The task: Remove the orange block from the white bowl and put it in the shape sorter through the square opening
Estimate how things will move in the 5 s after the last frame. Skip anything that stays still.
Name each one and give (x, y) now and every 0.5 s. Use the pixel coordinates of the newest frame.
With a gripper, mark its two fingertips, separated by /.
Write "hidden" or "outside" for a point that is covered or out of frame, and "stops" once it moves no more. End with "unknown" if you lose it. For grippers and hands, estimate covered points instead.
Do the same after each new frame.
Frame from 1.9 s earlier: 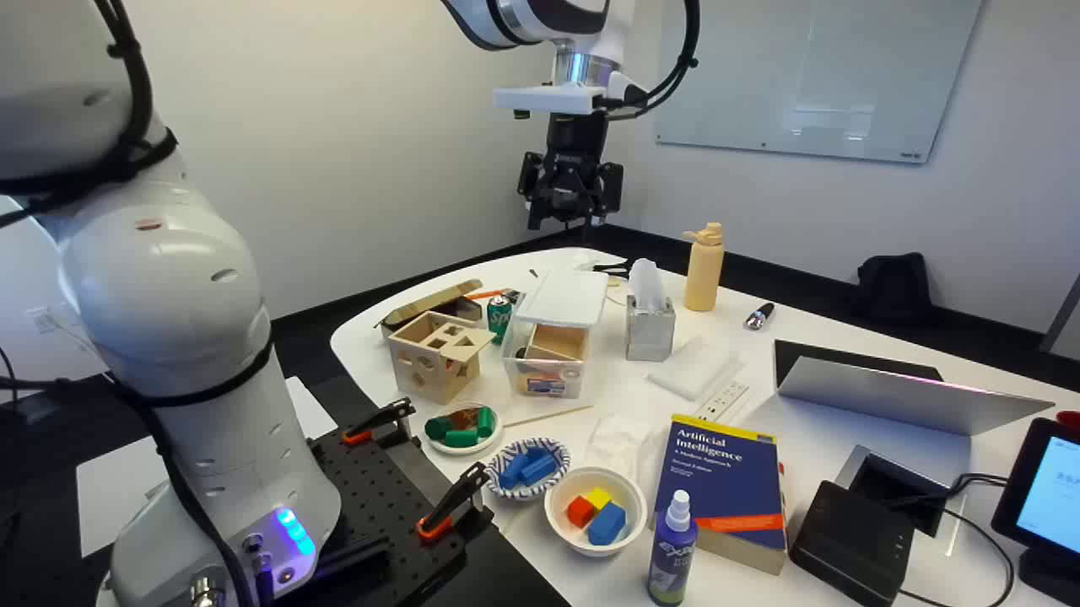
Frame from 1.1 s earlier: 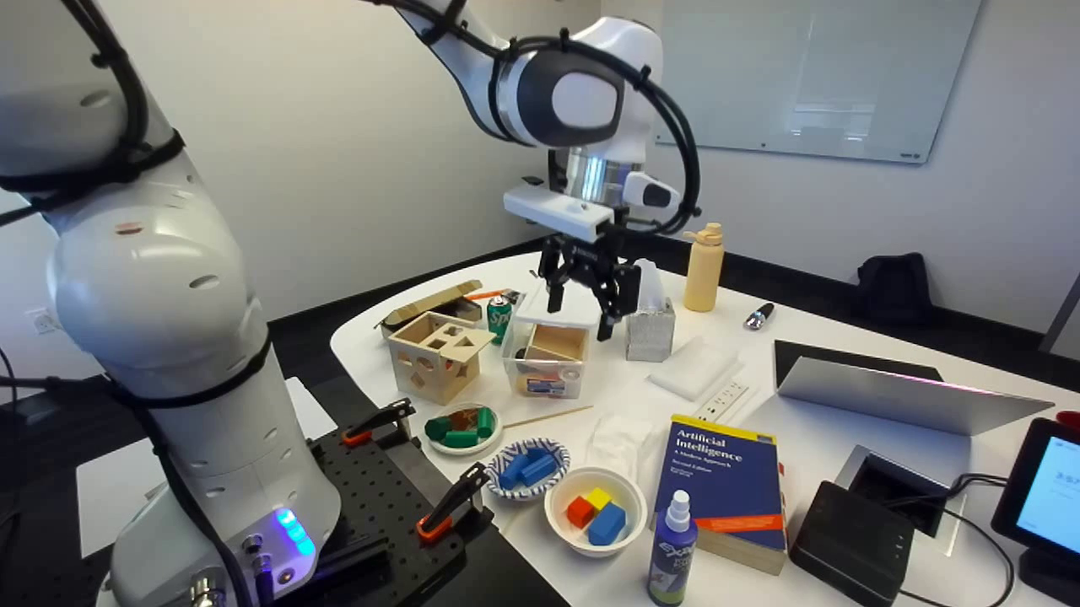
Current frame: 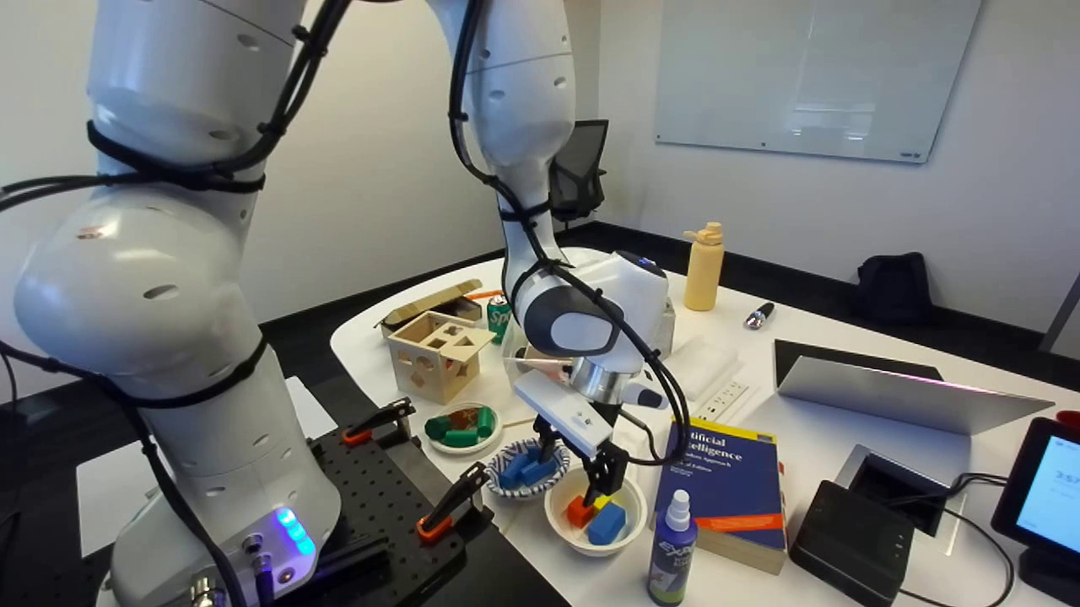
orange block: (580, 511) (580, 511) (579, 512) (577, 512) (574, 511) (575, 514) (574, 516) (570, 511) (584, 482) (532, 433) (480, 384)
gripper: (588, 502)/(546, 464) (604, 514)/(563, 475) (603, 521)/(563, 483) (592, 521)/(568, 498) (582, 515)/(579, 512) (589, 522)/(571, 505) (586, 524)/(562, 500) (577, 523)/(563, 509) (592, 495)/(578, 482) (578, 432)/(562, 421) (496, 385)/(481, 380)

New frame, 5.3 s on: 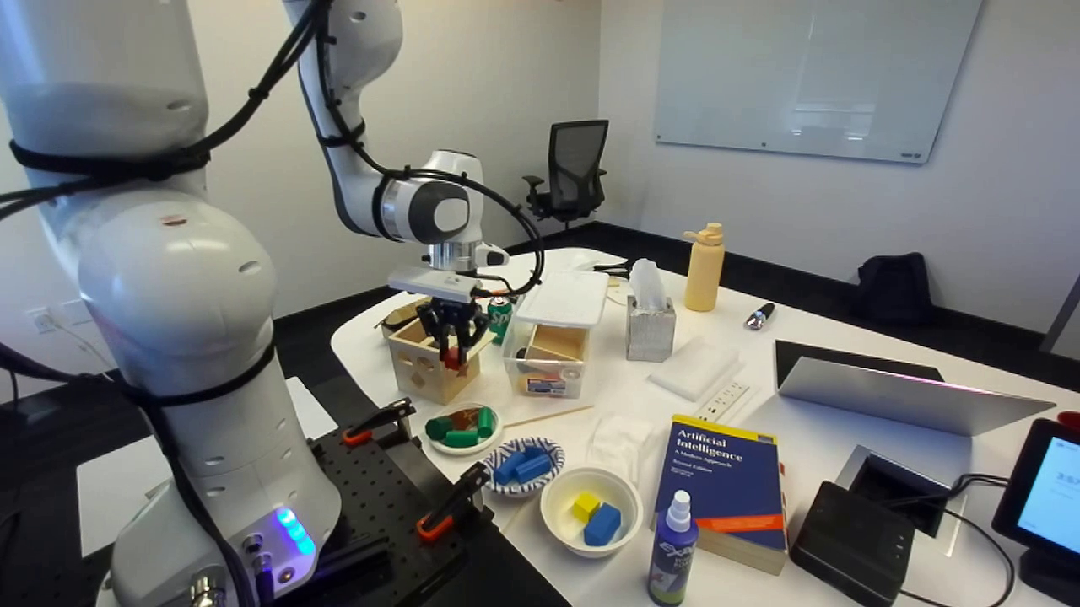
orange block: (452, 357) (427, 328) (424, 315) (435, 322) (447, 329) (450, 331) (443, 336) (439, 337) (436, 337) stops
gripper: (462, 362)/(447, 358) (436, 332)/(421, 330) (432, 321)/(418, 319) (445, 329)/(433, 327) (454, 332)/(442, 330) (457, 333)/(445, 331) (450, 338)/(438, 336) (446, 340)/(433, 338) (442, 340)/(429, 338) stops

